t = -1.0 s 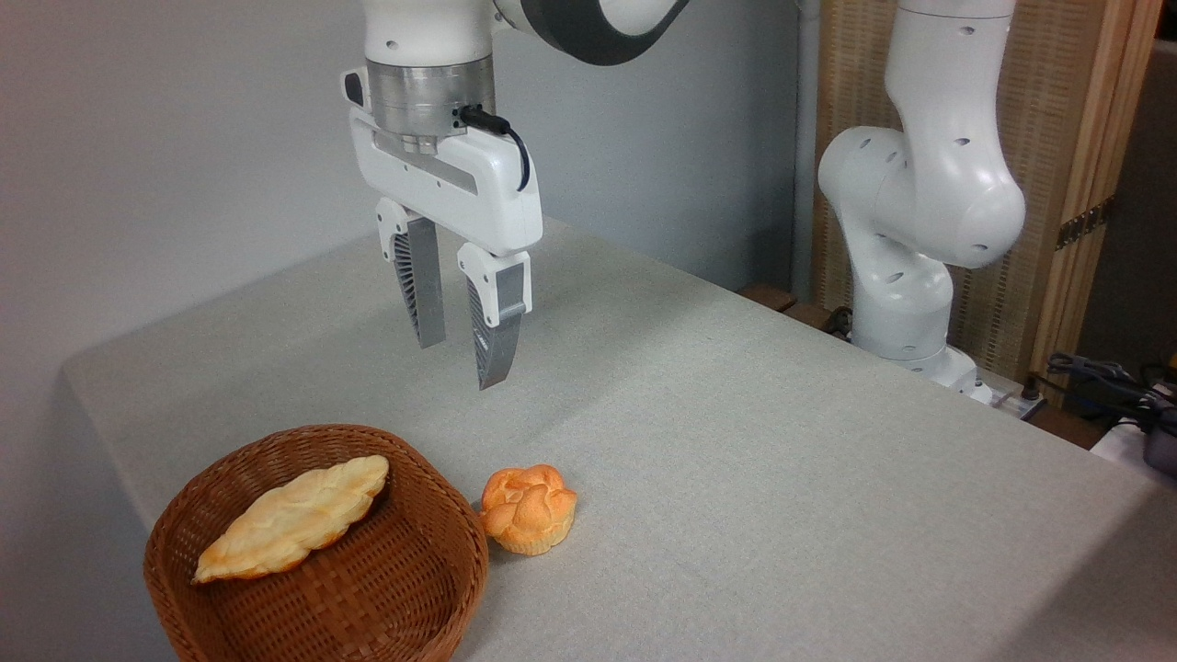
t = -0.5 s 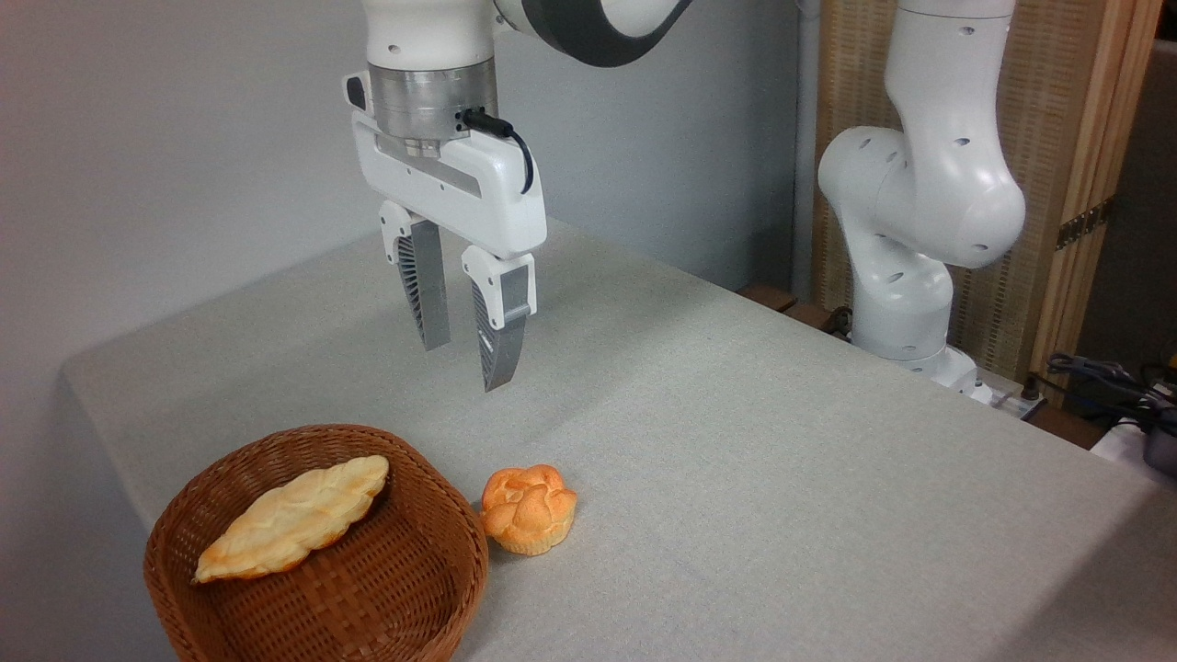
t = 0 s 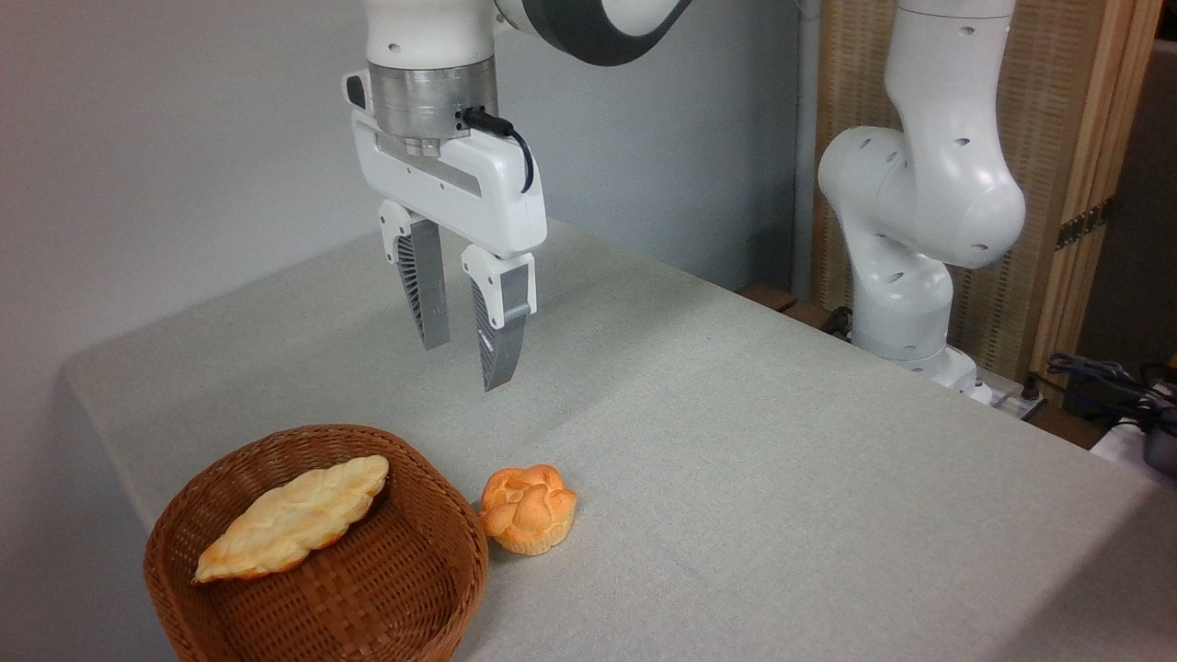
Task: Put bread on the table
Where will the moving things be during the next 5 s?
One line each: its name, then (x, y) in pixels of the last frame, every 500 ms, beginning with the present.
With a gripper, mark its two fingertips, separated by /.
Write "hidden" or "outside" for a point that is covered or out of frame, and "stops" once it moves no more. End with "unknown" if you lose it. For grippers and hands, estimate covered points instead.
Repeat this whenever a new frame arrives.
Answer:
long braided bread: (292, 519) (292, 519) (292, 519) (292, 519) (291, 520) (289, 522) (289, 523) (292, 510) (316, 441) (398, 419) (480, 398)
robot gripper: (438, 346)/(497, 386) (438, 346)/(497, 386) (397, 373)/(454, 420) (356, 401)/(411, 453) (317, 445)/(367, 499) (286, 485)/(330, 541) (286, 490)/(325, 545) (292, 476)/(321, 518) (315, 405)/(346, 446) (394, 389)/(424, 425) (472, 373)/(501, 403)

